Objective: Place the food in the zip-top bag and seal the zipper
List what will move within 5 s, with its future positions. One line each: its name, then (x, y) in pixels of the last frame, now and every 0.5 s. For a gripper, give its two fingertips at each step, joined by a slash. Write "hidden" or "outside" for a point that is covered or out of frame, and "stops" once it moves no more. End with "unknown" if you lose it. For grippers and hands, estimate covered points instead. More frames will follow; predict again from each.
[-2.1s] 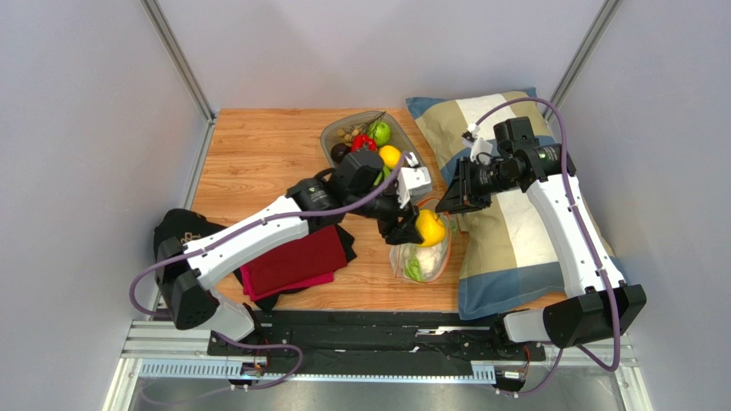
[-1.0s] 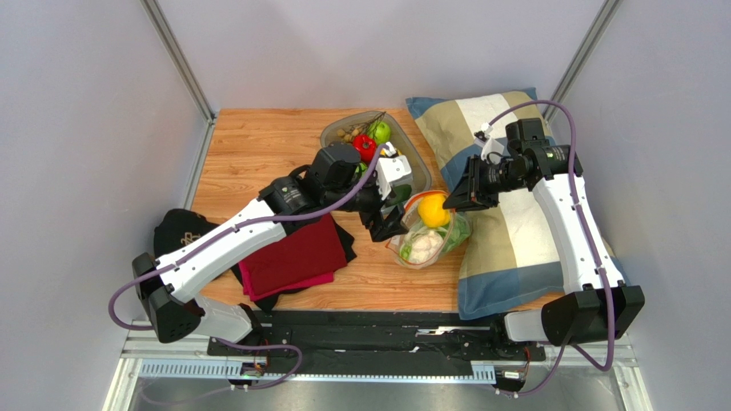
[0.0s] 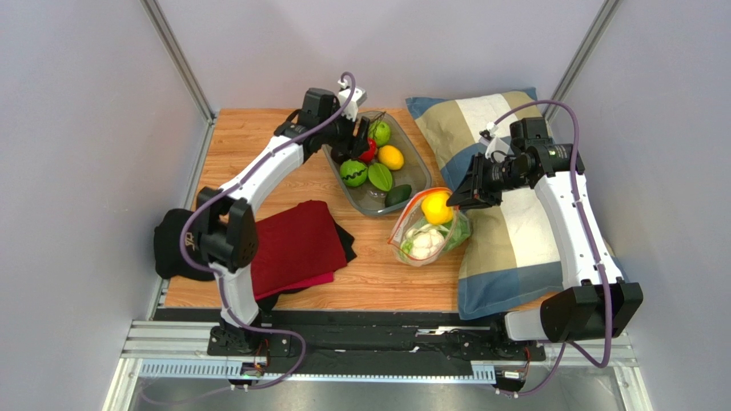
clear zip-top bag with orange zipper: (429, 227) (430, 227) (433, 227) (433, 227) (434, 227) (436, 228) (437, 229) (440, 226) (442, 228) (422, 227) (409, 227)
yellow lemon: (437, 207) (438, 207) (439, 207) (439, 207) (439, 207) (443, 210) (448, 209) (448, 208) (449, 209) (436, 215) (426, 217)
dark purple round fruit: (340, 152) (340, 152) (340, 153) (340, 149) (345, 139) (407, 168) (433, 217) (434, 217) hidden (416, 208) (409, 208)
white cauliflower: (425, 242) (427, 242) (431, 243) (431, 243) (432, 243) (436, 242) (438, 245) (442, 243) (446, 243) (418, 238) (399, 238)
green lettuce: (443, 233) (443, 233) (444, 232) (444, 232) (444, 232) (445, 231) (443, 233) (442, 234) (441, 240) (423, 242) (414, 244)
robot's left gripper: (350, 138)/(368, 148) (335, 137)/(345, 143) (335, 144)/(350, 156) (335, 151)/(347, 162) (330, 119)/(344, 131) (408, 161)/(415, 181) (436, 205)/(446, 229) (411, 207)/(420, 238) (422, 236)/(429, 263) (398, 223)/(398, 223) (372, 222)/(372, 222)

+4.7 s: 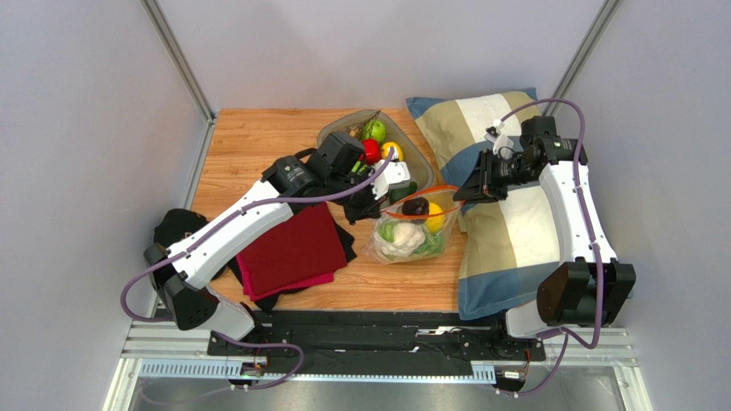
clear zip-top bag with orange zipper: (413, 226) (406, 227) (404, 231) (404, 233) (404, 234) (402, 238) (409, 247) (418, 255) (418, 255) (418, 258) (409, 267)
yellow lemon: (431, 217) (423, 217) (423, 222) (424, 224) (424, 225) (425, 227) (422, 227) (419, 226) (420, 225) (420, 231) (417, 242)
dark purple round fruit: (416, 208) (404, 208) (403, 214) (402, 216) (401, 215) (401, 219) (407, 234) (418, 246) (419, 244) (420, 249) (410, 258)
white cauliflower: (405, 236) (395, 238) (392, 244) (392, 246) (392, 246) (393, 250) (408, 261) (427, 270) (428, 269) (429, 273) (419, 281)
green lettuce: (416, 242) (413, 245) (412, 249) (411, 250) (411, 250) (411, 252) (407, 251) (399, 249) (399, 248) (398, 249) (394, 254)
robot's left gripper: (380, 216)/(380, 216) (369, 219)/(369, 219) (364, 226)/(364, 226) (364, 224)/(364, 224) (375, 184)/(377, 213) (444, 190)/(444, 210) (448, 200)/(449, 216) (452, 207)/(454, 220) (451, 212)/(451, 212) (442, 218)/(442, 218) (430, 230)/(430, 230)
robot's right gripper: (456, 199)/(458, 200) (450, 216)/(467, 205) (446, 219)/(457, 194) (447, 208)/(447, 208) (447, 213)/(447, 213) (447, 216)/(447, 216) (447, 216)/(447, 216) (447, 216)/(447, 216) (449, 214)/(449, 214) (448, 213)/(448, 213) (445, 237)/(453, 208)

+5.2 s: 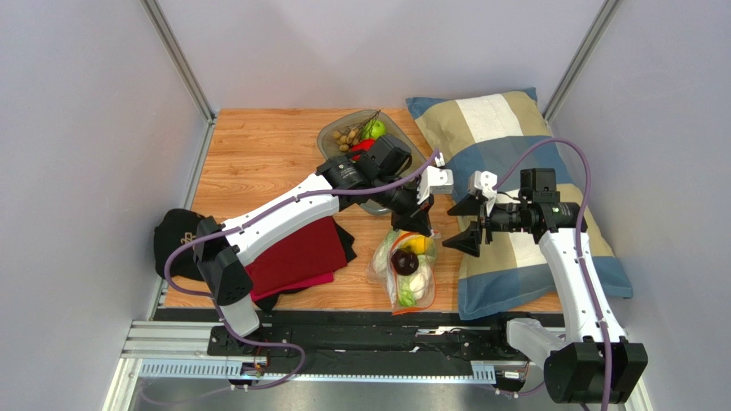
clear zip-top bag with orange zipper: (404, 269) (398, 272) (395, 265) (402, 250) (409, 252) (411, 249) (414, 249) (415, 246) (409, 240) (386, 243) (400, 252)
yellow lemon: (415, 244) (411, 250) (413, 242) (422, 237) (426, 244) (428, 242) (431, 242) (432, 237) (428, 231) (408, 232) (428, 249)
dark purple round fruit: (404, 261) (393, 264) (387, 255) (391, 234) hidden (393, 228) (396, 233) (397, 233) (392, 230) (380, 229) (397, 236)
white cauliflower: (413, 284) (396, 286) (392, 280) (388, 262) (385, 251) (388, 255) (392, 260) (395, 258) (389, 255) (373, 253) (384, 255)
green lettuce: (392, 257) (402, 262) (409, 261) (422, 258) (427, 269) (432, 266) (437, 264) (438, 259) (428, 253) (397, 255) (417, 267)
robot's left gripper: (431, 234)/(431, 234) (431, 243)/(431, 243) (416, 213)/(416, 240) (407, 202)/(418, 234) (422, 205)/(426, 229) (426, 220)/(426, 222) (420, 218)/(420, 220) (405, 222)/(405, 224) (383, 224)/(383, 226) (382, 223)/(382, 225) (399, 228)/(399, 230)
robot's right gripper: (442, 243)/(446, 214) (428, 246)/(428, 243) (421, 236)/(421, 236) (419, 222)/(419, 222) (418, 225)/(418, 225) (420, 226)/(420, 226) (423, 224)/(423, 224) (428, 219)/(428, 219) (439, 210)/(439, 210) (432, 223)/(444, 194) (414, 241)/(417, 206)

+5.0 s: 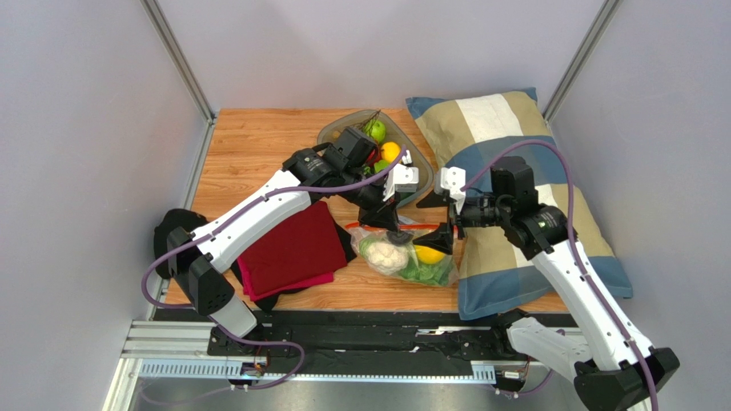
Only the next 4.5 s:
clear zip-top bag with orange zipper: (402, 252) (389, 252) (394, 249) (394, 250) (395, 259) (399, 281) (396, 262) (396, 252) (395, 246) (395, 245)
yellow lemon: (429, 250) (415, 245) (421, 245) (423, 247) (423, 260) (429, 275) (419, 255) (417, 243) stops
dark purple round fruit: (399, 236) (389, 236) (394, 232) (395, 235) (397, 245) (402, 263) (394, 235) (392, 227) stops
white cauliflower: (385, 256) (375, 255) (380, 253) (383, 258) (382, 267) (388, 288) (381, 257) (378, 244) stops
green lettuce: (419, 268) (398, 265) (403, 265) (405, 266) (403, 277) (410, 299) (401, 290) (400, 275) stops
green star fruit: (385, 174) (385, 174) (385, 174) (385, 174) (385, 174) (385, 174) (385, 174) (385, 174) (395, 174) (401, 175)
robot's left gripper: (399, 229)/(399, 230) (397, 230)/(397, 232) (366, 222)/(366, 223) (344, 226)/(344, 228) (348, 231)/(348, 232) (354, 254)/(354, 256) (354, 217)/(354, 218) (348, 197)/(351, 202) (335, 158)/(350, 182) (265, 147)/(290, 155)
robot's right gripper: (413, 241)/(416, 207) (411, 236)/(411, 236) (417, 234)/(417, 234) (421, 236)/(421, 236) (420, 248)/(420, 248) (423, 260)/(423, 260) (411, 229)/(411, 229) (405, 214)/(407, 210) (423, 187)/(443, 167) (456, 179)/(483, 171)

